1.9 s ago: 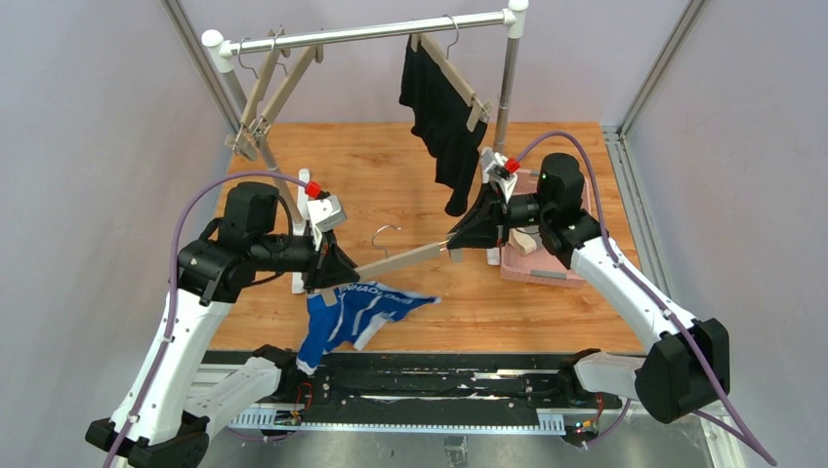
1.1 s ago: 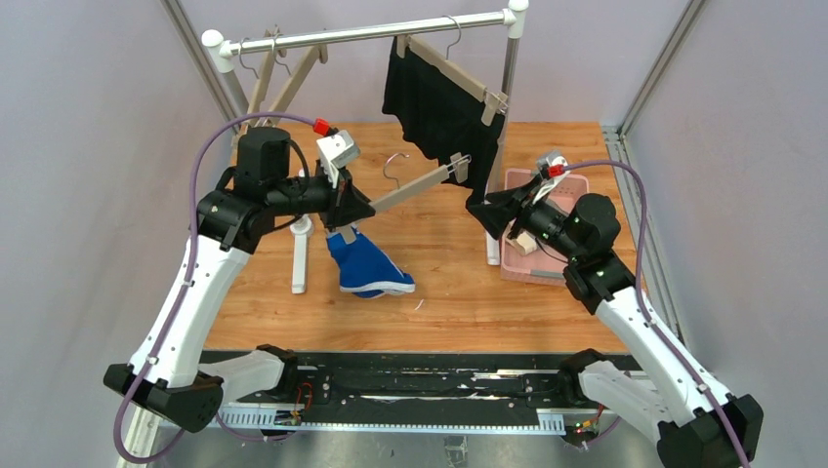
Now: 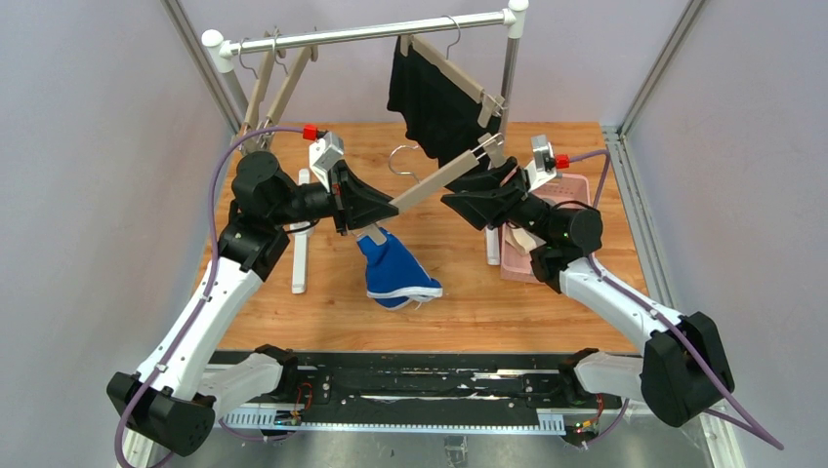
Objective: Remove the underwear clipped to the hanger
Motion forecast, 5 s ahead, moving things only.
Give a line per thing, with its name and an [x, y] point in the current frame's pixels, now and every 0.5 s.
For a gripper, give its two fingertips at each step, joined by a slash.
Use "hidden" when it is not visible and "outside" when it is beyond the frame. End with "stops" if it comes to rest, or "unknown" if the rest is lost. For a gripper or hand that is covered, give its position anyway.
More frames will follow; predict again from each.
blue underwear with white trim: [396, 271] [402, 269] [408, 266] [413, 267] [418, 273] [418, 278] [417, 287] [417, 295] stops
wooden clip hanger: [427, 186] [430, 183] [432, 180] [436, 179] [441, 181] [442, 181] [441, 182] [439, 182] [427, 177] [411, 170] [386, 169]
robot's left gripper: [398, 208]/[398, 209] [402, 204]/[402, 204] [405, 204]/[405, 204] [406, 204]/[406, 204] [402, 205]/[406, 220] [404, 225]/[404, 227] [399, 209]/[401, 224] [402, 205]/[403, 217] [407, 208]/[408, 217] [409, 214]/[409, 214] [371, 206]/[371, 206]
robot's right gripper: [443, 195]/[443, 182] [435, 175]/[435, 167] [433, 174]/[433, 166] [430, 172]/[430, 170] [433, 177]/[433, 174] [437, 178]/[437, 175] [436, 180]/[436, 177] [435, 182]/[435, 178] [430, 179]/[430, 176] [430, 184]/[430, 173] [422, 220]/[433, 191]

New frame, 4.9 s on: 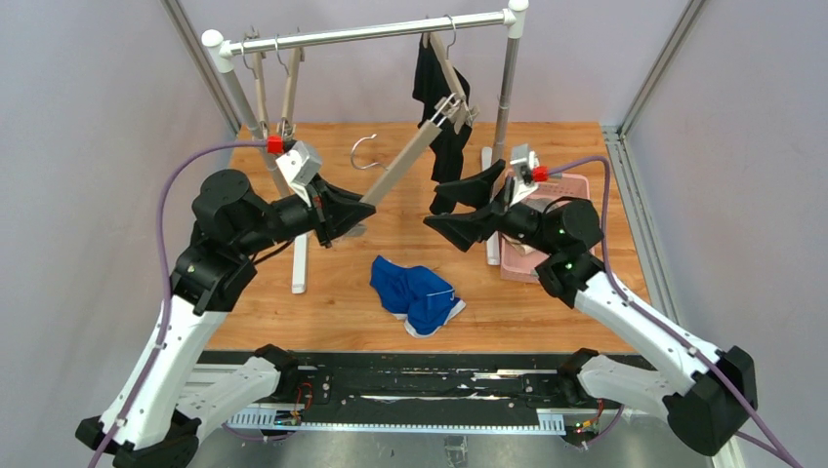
blue underwear with white trim: [417, 295] [415, 295] [410, 297] [414, 290] [467, 258] [548, 206] [570, 196] [552, 217] [549, 227] [549, 243] [551, 243]
wooden clip hanger: [399, 164] [348, 178] [356, 144] [362, 126] [367, 116] [373, 95] [358, 77] [351, 70] [341, 68] [333, 82] [334, 78]
robot's left gripper: [374, 205]/[375, 206] [332, 215]/[333, 215] [346, 174]/[346, 174] [352, 164]/[352, 164] [368, 142]/[369, 143] [368, 130]/[368, 130] [353, 113]/[354, 113] [345, 103]/[346, 103] [335, 100]/[343, 100] [312, 96]/[324, 97] [369, 54]/[379, 58]
robot's right gripper: [424, 217]/[434, 187] [419, 294]/[439, 266] [420, 331]/[435, 307] [438, 289]/[439, 288] [492, 238]/[494, 237] [579, 185]/[582, 185] [592, 177]/[594, 177] [568, 203]/[570, 203] [552, 216]/[566, 216] [547, 208]/[582, 208] [550, 199]/[586, 200]

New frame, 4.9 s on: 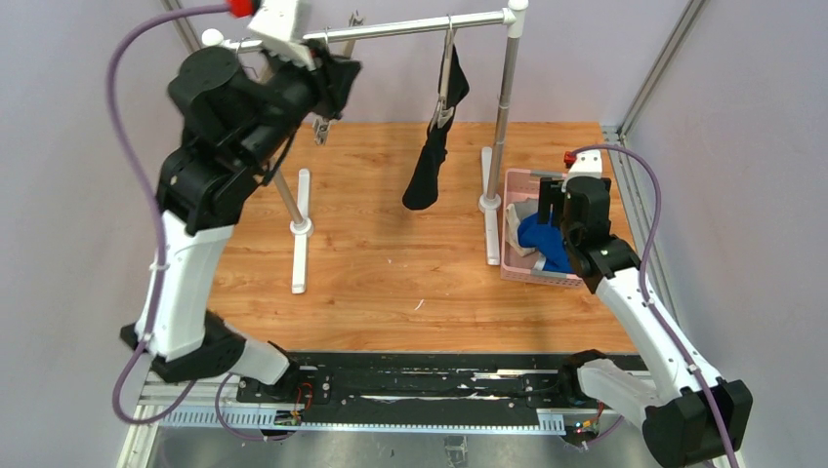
black underwear: [436, 129] [436, 131] [443, 130] [449, 129] [454, 128] [451, 128] [448, 128] [442, 127] [433, 122] [438, 117] [435, 114]
robot's left gripper: [351, 58]/[361, 62] [432, 78]/[441, 83] [431, 67]/[448, 76] [443, 64]/[461, 71] [441, 67]/[460, 74] [427, 67]/[448, 75] [421, 58]/[446, 67] [430, 56]/[455, 66] [430, 67]/[452, 76] [434, 74]/[442, 77] [438, 74]/[438, 74]
robot's right gripper: [549, 200]/[585, 201] [549, 205]/[585, 205] [536, 211]/[572, 208] [532, 213]/[567, 209] [531, 200]/[566, 196] [508, 163]/[542, 157] [477, 173]/[510, 159] [478, 177]/[511, 163] [478, 180]/[511, 166] [478, 183]/[511, 168] [480, 188]/[513, 173]

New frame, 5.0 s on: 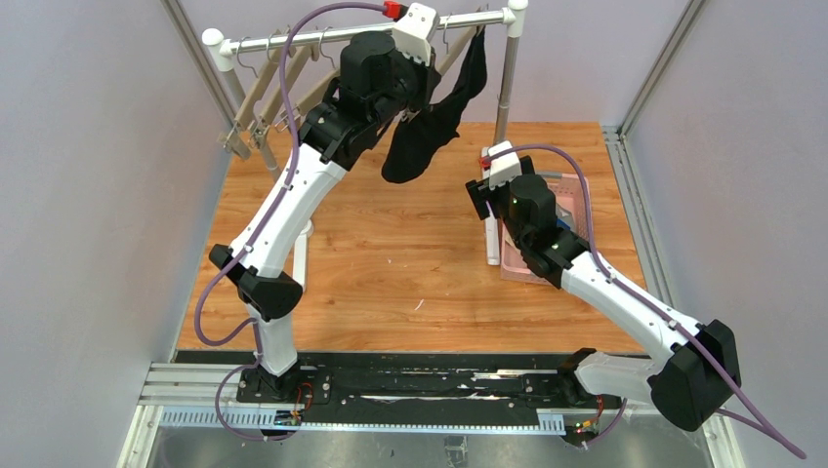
black underwear: [435, 114] [437, 106] [417, 129] [395, 155] [374, 232] [403, 269] [425, 276] [411, 282] [372, 298] [388, 293] [415, 279]
wooden clip hanger: [442, 65] [439, 56] [419, 74] [406, 102] [385, 190] [409, 230] [428, 238] [430, 232] [430, 225] [439, 207] [453, 184]
robot's left gripper: [438, 74]/[438, 75] [437, 62]/[437, 62] [412, 85]/[413, 85] [395, 104]/[396, 105] [367, 209]/[368, 209] [392, 240]/[392, 240] [407, 249]/[407, 249] [410, 243]/[410, 243] [410, 239]/[410, 240] [414, 219]/[414, 220] [435, 197]/[435, 198]
robot's right gripper: [479, 188]/[513, 173] [481, 190]/[514, 174] [482, 190]/[515, 175] [480, 192]/[514, 177] [520, 183]/[556, 169] [490, 219]/[503, 187] [492, 235]/[497, 196] [489, 222]/[490, 211] [486, 223]/[493, 193] [487, 211]/[498, 189] [486, 192]/[491, 171]

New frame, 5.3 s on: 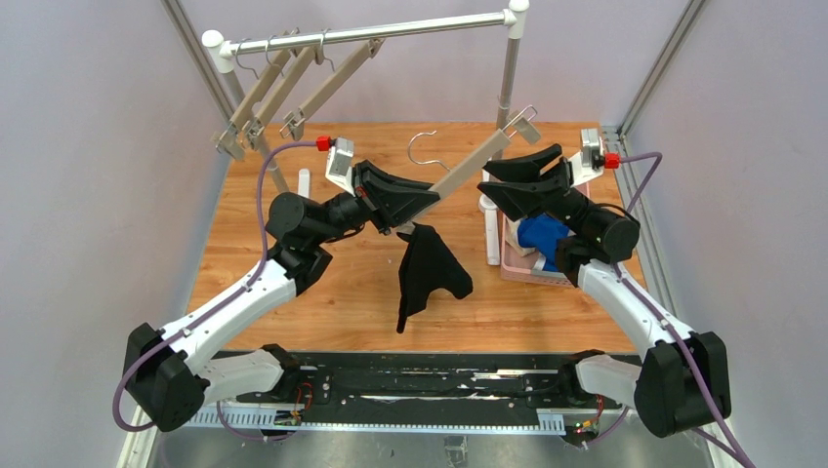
black underwear: [430, 271] [428, 272] [428, 271] [429, 268] [431, 265] [431, 265] [432, 265] [432, 277] [437, 291] [445, 292] [445, 292]
wooden clip hanger: [461, 172] [462, 173] [463, 173] [466, 174] [471, 175] [472, 175] stops
robot's left gripper: [438, 192]/[438, 192] [440, 195]/[440, 195] [441, 193]/[441, 193] [439, 191]/[441, 198] [414, 201]/[421, 220] [412, 202]/[420, 223] [407, 200]/[416, 217] [416, 208]/[422, 220] [421, 210]/[424, 221] [424, 199]/[428, 212] [412, 211]/[416, 226]
robot's right gripper: [480, 182]/[482, 162] [473, 170]/[473, 152] [459, 161]/[459, 158] [459, 164]/[459, 160] [462, 167]/[462, 162] [463, 169]/[463, 165] stops

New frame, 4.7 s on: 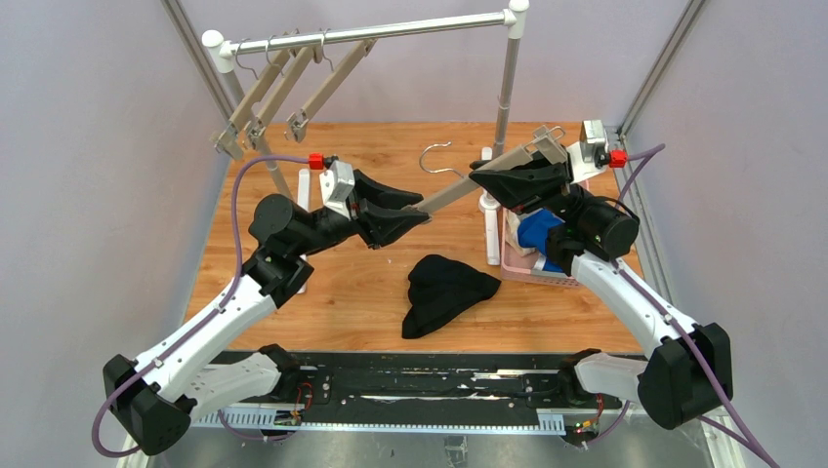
black underwear: [445, 292] [445, 292] [445, 292] [445, 292] [445, 292] [445, 292] [445, 292] [445, 292] [438, 297] [448, 290] [501, 216]
wooden clip hanger: [480, 175] [478, 176] [475, 177] [471, 175] [466, 172] [460, 168] [410, 146] [407, 118] [405, 104] [396, 85] [386, 68]
robot's left gripper: [424, 201]/[428, 214] [409, 212]/[414, 227] [423, 200]/[428, 214] [428, 200]/[432, 213] [436, 210]/[436, 210] [434, 206]/[434, 207] [393, 182]/[393, 183] [395, 151]/[395, 152] [391, 128]/[392, 128] [382, 116]/[383, 116] [374, 99]/[375, 99]
robot's right gripper: [472, 168]/[472, 163] [468, 171]/[467, 166] [465, 173]/[464, 169] [459, 175]/[459, 170] [458, 175]/[457, 171] [457, 190]/[456, 157] [430, 216]/[443, 189] [429, 283]/[446, 259] [429, 310]/[436, 300] [442, 288]/[444, 287] [505, 217]/[507, 216]

